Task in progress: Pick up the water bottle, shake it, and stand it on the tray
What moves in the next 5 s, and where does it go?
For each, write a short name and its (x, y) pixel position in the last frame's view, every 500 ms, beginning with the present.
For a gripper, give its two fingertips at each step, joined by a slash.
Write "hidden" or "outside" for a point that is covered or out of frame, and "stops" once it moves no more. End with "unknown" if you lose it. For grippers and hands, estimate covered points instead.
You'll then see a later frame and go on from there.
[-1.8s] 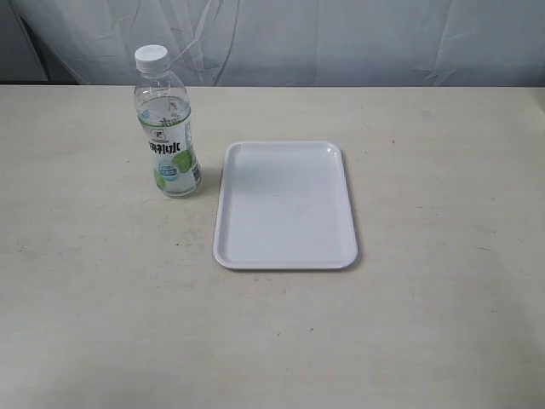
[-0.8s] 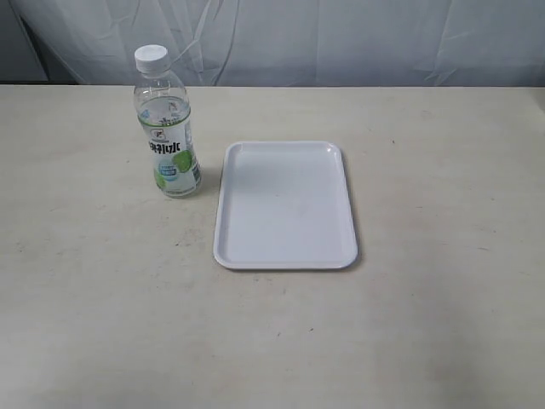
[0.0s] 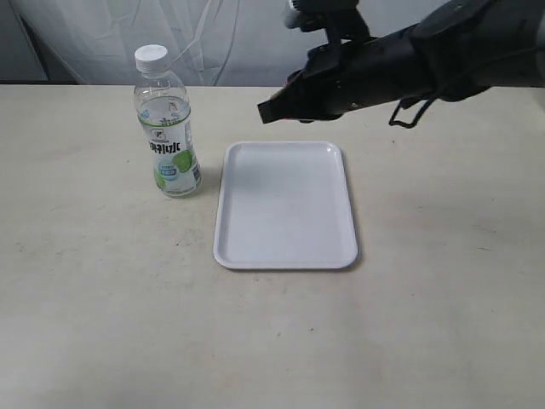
clear plastic water bottle: (167, 126) (167, 126) (167, 126) (167, 126) (167, 126) (168, 126) (169, 113) (191, 89) (272, 93) (314, 103) (311, 104)
robot's right gripper: (276, 105)/(276, 104) (182, 141)/(239, 104) (151, 149)/(210, 109) (137, 147)/(195, 109) (144, 143)/(202, 107) (149, 142)/(187, 118) (126, 119)/(167, 96) (172, 101)/(219, 81) (260, 121)/(308, 99) (289, 116)/(340, 103) (290, 126)/(338, 109)

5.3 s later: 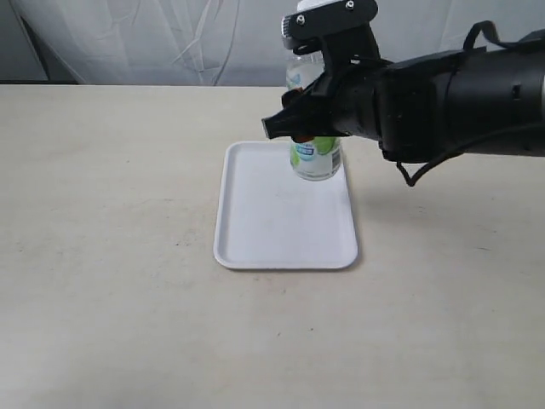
clear plastic water bottle: (314, 94) (304, 91) (294, 88) (301, 95) (301, 86) (308, 83) (304, 89) (319, 109) (311, 111) (302, 114) (295, 123)
robot's right gripper: (293, 109)/(343, 90) (287, 109)/(339, 92) (270, 88)/(323, 72) (284, 109)/(335, 95) (294, 101)/(346, 84) (282, 103)/(335, 87) (280, 106)/(333, 90) (291, 128)/(341, 111) (291, 128)/(338, 116) (288, 127)/(332, 113) (265, 155)/(305, 136)

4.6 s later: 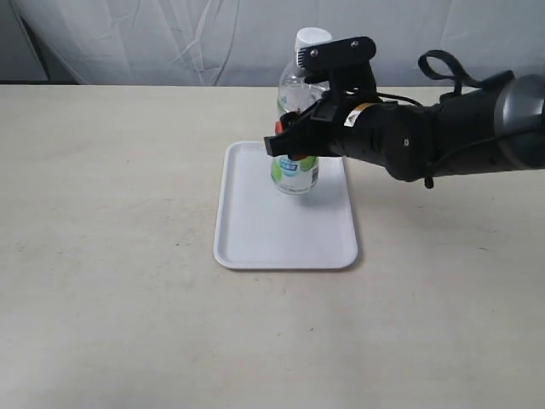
clear plastic water bottle: (301, 114) (294, 125) (286, 135) (284, 140) stops
robot's right gripper: (281, 129)/(324, 114) (265, 154)/(305, 135) (264, 158)/(305, 138) (269, 186)/(311, 165) (273, 199)/(317, 178) (328, 228)/(351, 217) (418, 206)/(418, 206) (527, 219)/(527, 219) outside outside outside

